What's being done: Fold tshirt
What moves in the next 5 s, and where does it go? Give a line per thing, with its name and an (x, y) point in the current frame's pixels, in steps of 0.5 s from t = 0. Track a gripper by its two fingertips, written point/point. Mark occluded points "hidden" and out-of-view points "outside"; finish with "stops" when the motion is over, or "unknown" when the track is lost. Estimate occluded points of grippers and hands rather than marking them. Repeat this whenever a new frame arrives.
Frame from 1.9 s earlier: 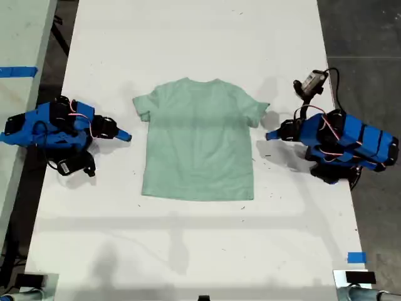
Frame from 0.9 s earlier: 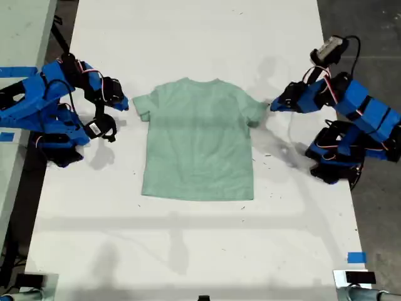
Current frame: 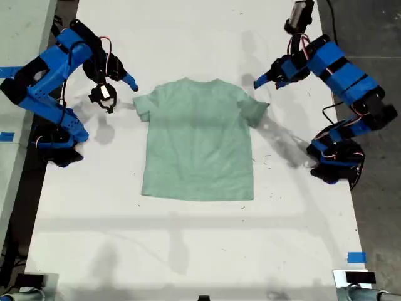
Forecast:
mint green t-shirt: (200, 138) (200, 138) (203, 137) (208, 135) (204, 135) (204, 137) (204, 137) (204, 137) (204, 137) (199, 135) (195, 132)
left gripper: (137, 89)/(114, 95) (137, 91)/(115, 97) (139, 93)/(116, 98) (140, 93)/(117, 99) (141, 94)/(118, 100) (144, 94)/(121, 101) (150, 93)/(126, 99) (158, 93)/(135, 100) (162, 101)/(143, 106) (157, 103)/(146, 106) (154, 103)/(150, 104)
right gripper: (255, 86)/(277, 87) (251, 100)/(270, 100) (253, 109)/(265, 108) (253, 103)/(256, 102) (222, 98)/(228, 98) (198, 111)/(217, 111) (222, 100)/(240, 99) (245, 103)/(263, 103) (252, 105)/(270, 106) stops

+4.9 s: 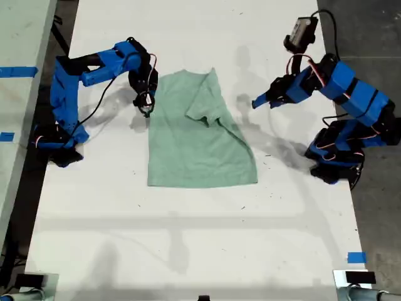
mint green t-shirt: (195, 132) (196, 133) (196, 133) (197, 134) (197, 134) (197, 134) (197, 134) (199, 134) (205, 135) (203, 136) (199, 134)
left gripper: (150, 102)/(147, 104) (169, 104)/(159, 106) (187, 106)/(170, 107) (191, 109)/(169, 109) (174, 119)/(152, 116) (167, 145)/(145, 141) (171, 148)/(148, 145) stops
right gripper: (253, 106)/(271, 107) (253, 107)/(272, 108) (254, 107)/(272, 108) (251, 113)/(270, 113) (246, 127)/(265, 126) (241, 149)/(260, 145) (239, 156)/(258, 152) (242, 158)/(254, 155) (249, 158)/(252, 156) (235, 157)/(240, 155) (204, 164)/(222, 161)

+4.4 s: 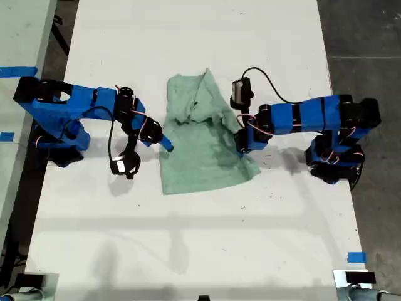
mint green t-shirt: (204, 136) (200, 134) (198, 134) (198, 134) (195, 134) (189, 134) (190, 134) (192, 134) stops
left gripper: (172, 150)/(148, 147) (172, 150)/(148, 147) (170, 152)/(147, 149) (171, 161)/(150, 158) (166, 164)/(155, 163) (158, 162)/(154, 162) (168, 162)/(166, 162) (185, 163)/(175, 162) (198, 164)/(176, 160) (178, 162)/(155, 158) (179, 168)/(156, 165)
right gripper: (241, 156)/(243, 154) (210, 163)/(226, 160) (204, 164)/(225, 160) (211, 162)/(234, 157) (217, 161)/(241, 157) (220, 161)/(244, 157) (222, 162)/(245, 158) (222, 162)/(246, 159) (223, 163)/(247, 159) (214, 166)/(238, 163) (204, 176)/(227, 172)

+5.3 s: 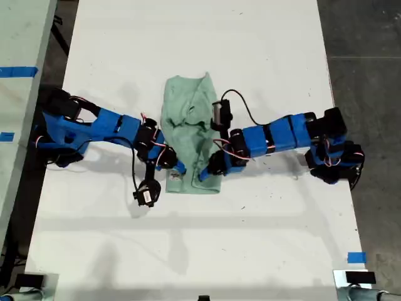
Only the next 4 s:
mint green t-shirt: (193, 134) (193, 134) (192, 134) (192, 129) (193, 114) (191, 107) stops
left gripper: (184, 172)/(162, 169) (184, 177)/(168, 174) (176, 174)/(173, 173) (172, 158)/(169, 157) (172, 120)/(169, 120) (169, 94)/(161, 93) (147, 63)/(127, 71) (133, 96)/(126, 100) (125, 119)/(123, 121)
right gripper: (200, 179)/(222, 175) (200, 184)/(218, 180) (208, 183)/(211, 181) (210, 167)/(213, 165) (209, 125)/(212, 124) (208, 96)/(215, 95) (233, 70)/(250, 77) (262, 114)/(269, 118) (267, 135)/(269, 136)

